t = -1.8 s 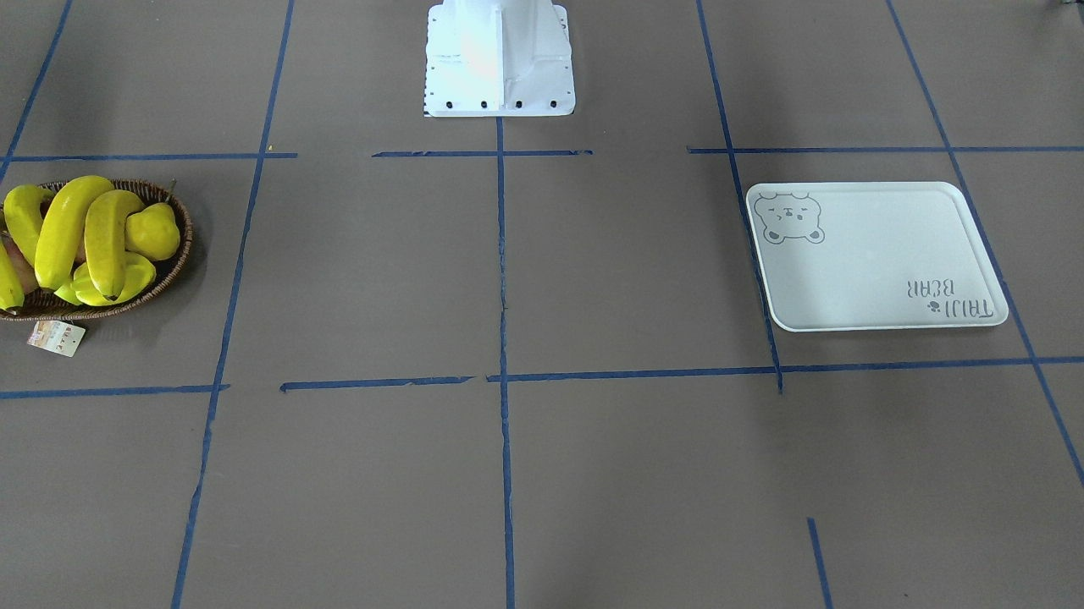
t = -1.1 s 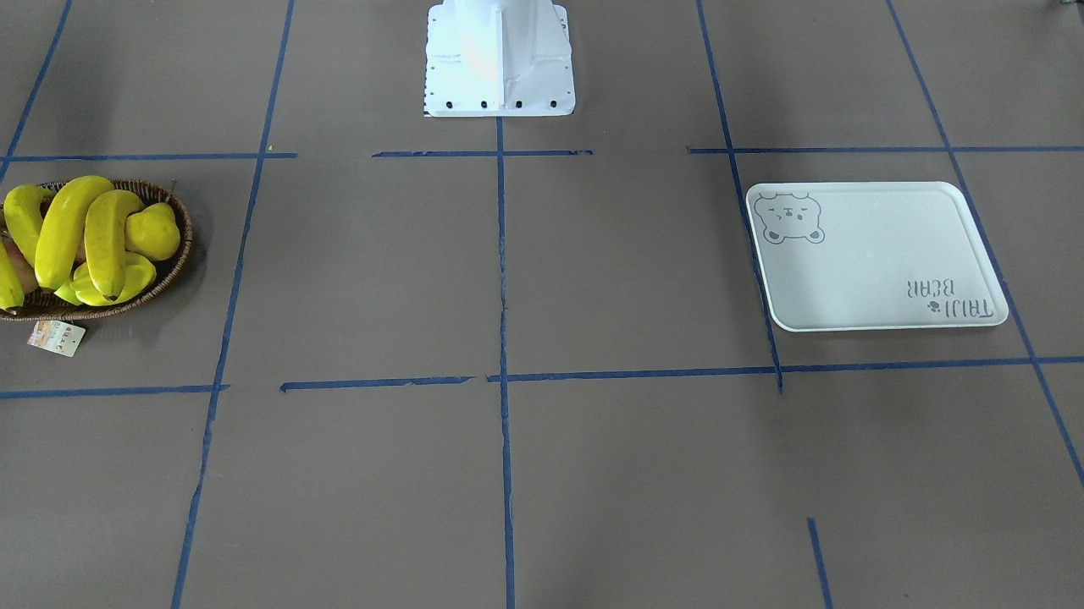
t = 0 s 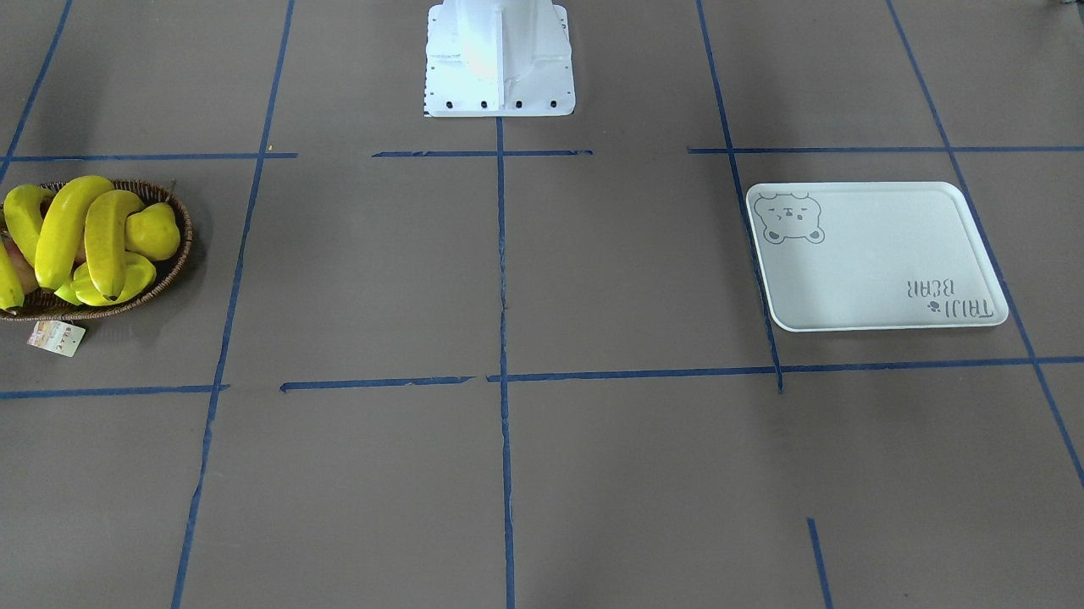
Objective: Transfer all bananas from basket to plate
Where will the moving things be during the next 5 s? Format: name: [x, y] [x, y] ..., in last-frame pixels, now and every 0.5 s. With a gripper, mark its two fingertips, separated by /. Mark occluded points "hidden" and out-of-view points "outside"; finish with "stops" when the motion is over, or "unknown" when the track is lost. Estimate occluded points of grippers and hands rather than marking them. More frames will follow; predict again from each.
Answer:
yellow banana: [5, 276] [5, 276] [5, 276] [6, 276] [7, 276] [8, 276] hidden hidden hidden [56, 264] [131, 246]
robot's left gripper: outside outside outside outside outside outside outside outside outside outside outside/[1033, 161]
robot's right gripper: outside outside [5, 212]/outside [3, 217]/outside outside [0, 225]/outside [2, 233]/outside outside outside [20, 236]/outside [169, 216]/[146, 228]

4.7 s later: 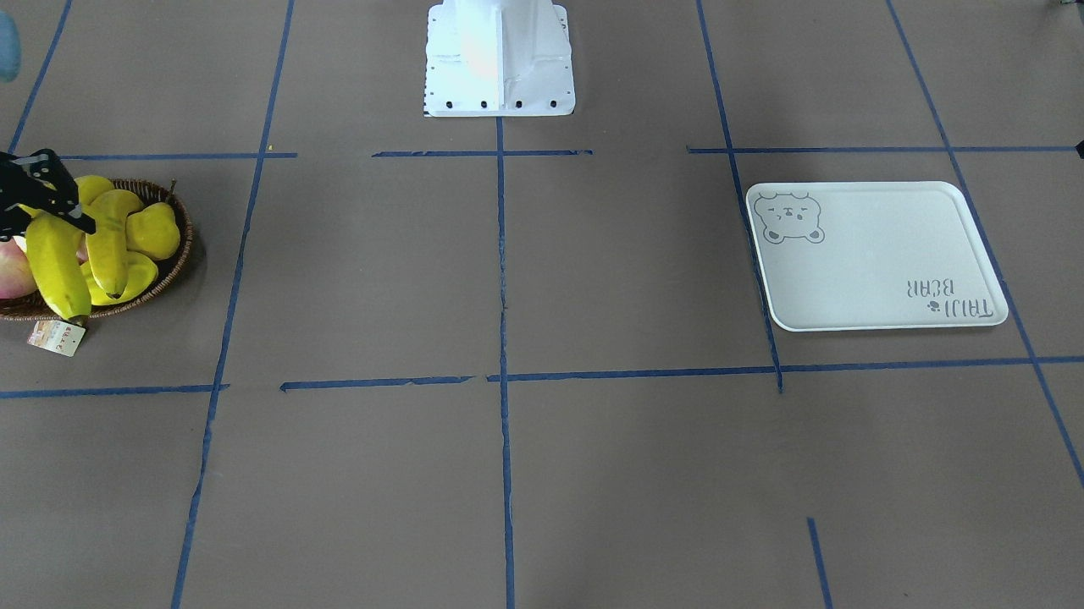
yellow banana: [56, 264] [196, 230] [336, 196] [476, 163] [506, 154] [529, 148] [547, 143] [556, 142] [562, 143] [568, 144] [679, 165]
robot's left gripper: outside/[1082, 157] [1031, 181]/[970, 160] [871, 179]/[818, 159] [712, 171]/[657, 157] [617, 163]/[560, 145] [592, 159]/[535, 140] [576, 158]/[530, 143] [560, 160]/[524, 150] [551, 160]/[532, 154] [568, 169]/[549, 164] [699, 219]/[683, 222]
robot's right gripper: [88, 231]/[63, 244] [245, 196]/[222, 208] [398, 165]/[375, 176] [501, 135]/[479, 148] [551, 129]/[530, 143] [564, 119]/[543, 134] [569, 110]/[549, 126] [573, 106]/[552, 122] [577, 100]/[547, 124] [561, 103]/[506, 142] [482, 152]/[424, 180]

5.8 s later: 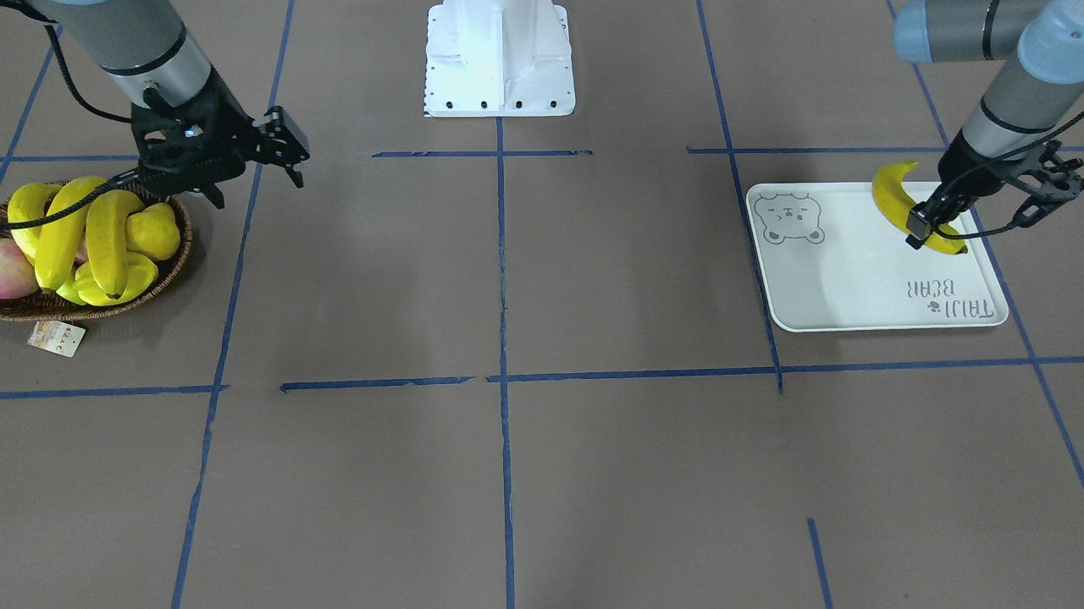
yellow banana: [906, 210] [935, 233] [964, 255] stops
robot's left gripper: [923, 236]/[908, 245] [971, 255]/[955, 263] [987, 268]/[970, 275] [1021, 252]/[973, 266] [1015, 238]/[965, 250] stops
robot's right gripper: [304, 185]/[233, 205] [207, 178]/[131, 203] [169, 176]/[93, 203] [150, 168]/[74, 194] [111, 163]/[39, 187] [79, 173]/[14, 195] [36, 181]/outside [30, 193]/outside [39, 196]/outside [55, 195]/[12, 213] [60, 197]/[25, 212]

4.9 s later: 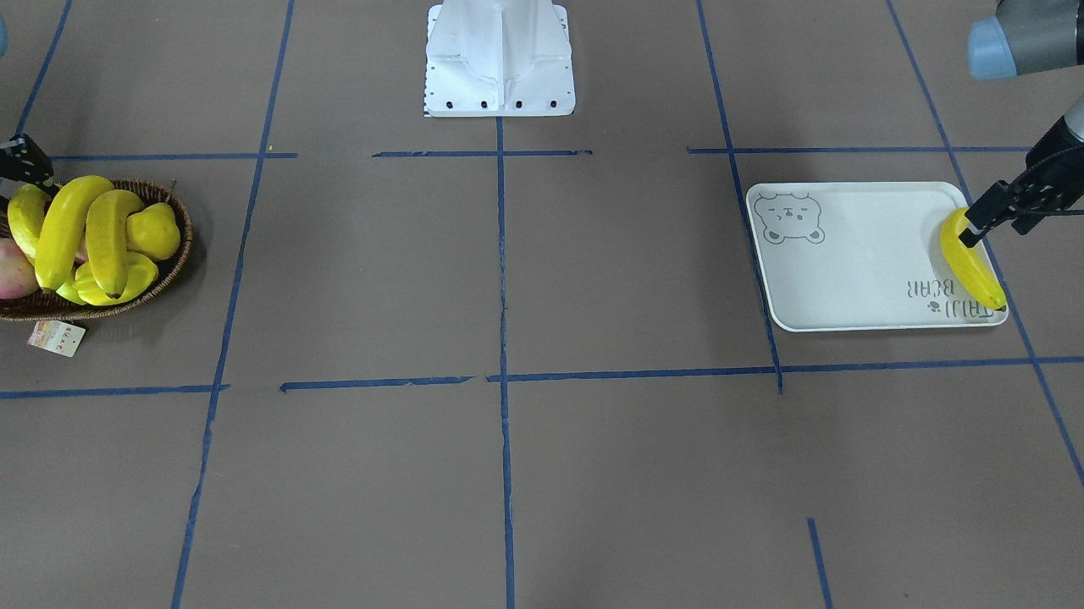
yellow banana: [30, 222] [23, 238] [16, 254] [9, 270] [39, 269] [71, 267] [202, 244] [334, 220] [446, 198] [484, 184] [521, 170]
robot's left gripper: [1016, 233]/[966, 245] [1015, 233]/[965, 245] [1015, 233]/[965, 244] [1014, 233]/[963, 244] [988, 232]/[938, 234] [879, 234]/[833, 221] [756, 208]/[715, 197] [714, 197]/[675, 192] [658, 198]/[622, 202] [587, 185]/[547, 192] [560, 177]/[518, 184]
robot's right gripper: [60, 196]/[22, 212] [53, 202]/[30, 212] [36, 205]/[12, 215] [10, 203]/outside [31, 212]/[4, 225] [161, 215]/[138, 232] [288, 189]/[266, 204] [380, 171]/[360, 186] [465, 150]/[446, 166] [523, 131]/[503, 147] [539, 123]/[519, 140]

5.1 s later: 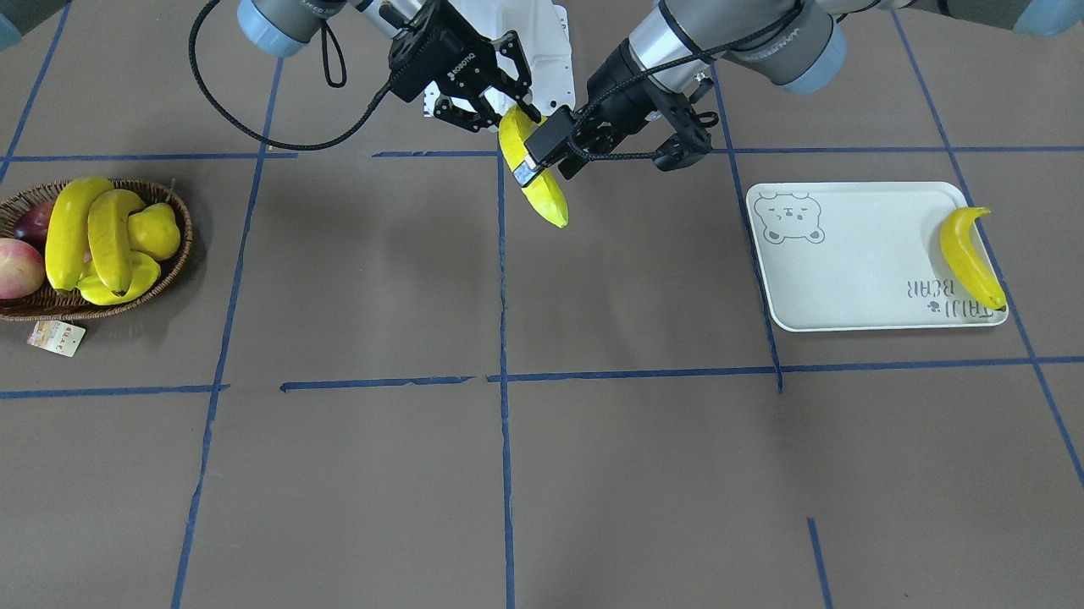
yellow banana: [532, 166] [533, 163] [534, 160] [535, 157] [550, 165] [589, 173] [687, 179] [784, 185] [865, 206] [928, 245] [937, 260]
robot's left gripper: [556, 178]/[515, 185] [550, 176]/[508, 183] [540, 179]/[509, 184] [532, 184]/[516, 186] [537, 186]/[521, 189] [578, 204]/[563, 209] [697, 226]/[681, 232] [842, 214]/[824, 222] [930, 230]/[916, 242] [949, 266]/[938, 278] [957, 281]/[947, 292]
robot's right gripper: [541, 121]/[521, 138] [545, 117]/[525, 134] [546, 115]/[527, 132] [547, 114]/[526, 132] [551, 92]/[503, 134] [509, 98]/[454, 137] [430, 138]/[370, 166] [338, 151]/[269, 173] [261, 141]/[187, 165] [242, 141]/[168, 165] [241, 142]/[166, 165]

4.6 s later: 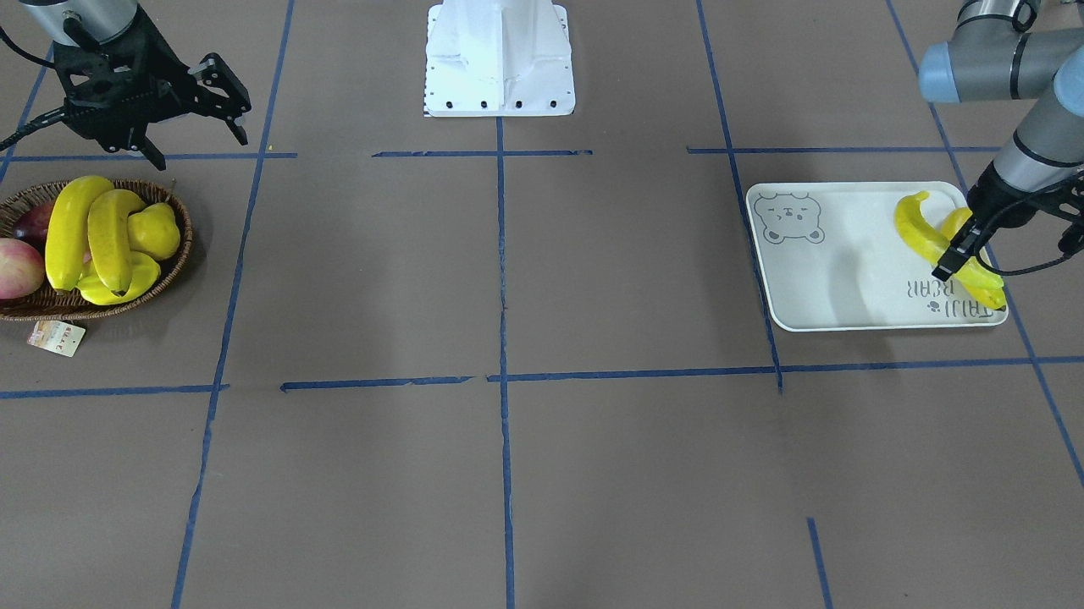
robot's left gripper: [950, 271]/[940, 283] [958, 282]/[947, 293] [982, 262]/[959, 283] [949, 236]/[918, 249] [929, 227]/[897, 236] [928, 225]/[895, 234] [929, 223]/[896, 232] [926, 223]/[894, 232] stops
robot's right gripper: [242, 141]/[167, 165] [241, 142]/[166, 165] [232, 139]/[157, 162] [179, 122]/[103, 145] [123, 136]/[52, 158] [99, 182]/[37, 198] [82, 194]/[19, 206] [90, 195]/[28, 207] [92, 198]/[36, 208] [93, 203]/[48, 211] [97, 205]/[57, 213]

